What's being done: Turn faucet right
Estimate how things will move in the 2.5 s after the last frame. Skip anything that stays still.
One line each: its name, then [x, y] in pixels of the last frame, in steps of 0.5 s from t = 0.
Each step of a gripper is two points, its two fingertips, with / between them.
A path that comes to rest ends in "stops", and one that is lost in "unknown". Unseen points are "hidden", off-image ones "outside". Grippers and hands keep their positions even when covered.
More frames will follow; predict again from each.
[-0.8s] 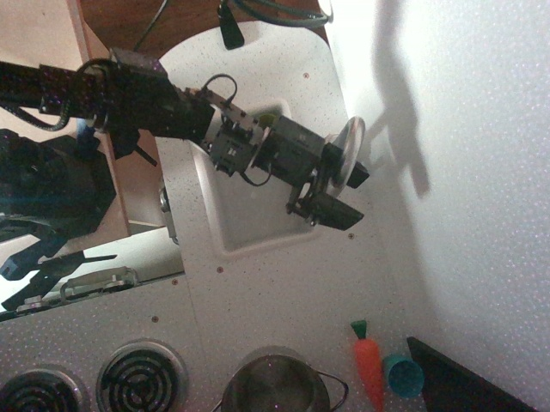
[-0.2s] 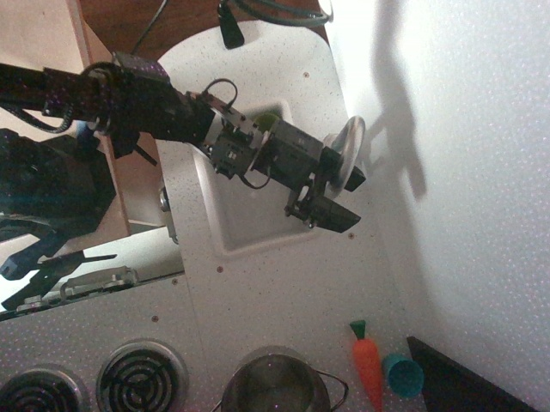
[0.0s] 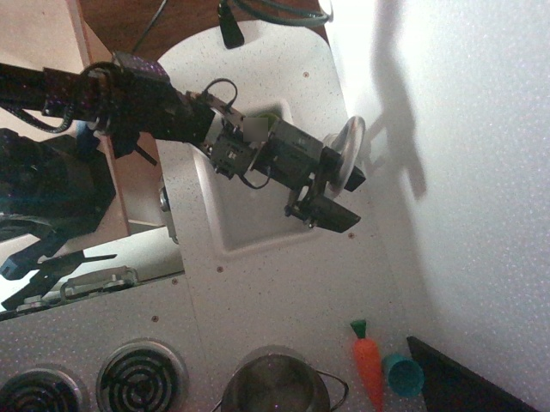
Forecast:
silver curved faucet: [345, 154] [348, 156] [356, 156] [364, 155] stops
black robot gripper: [364, 178]/[359, 219] [374, 183]/[366, 221] [401, 179]/[388, 216] [418, 175]/[406, 214] stops

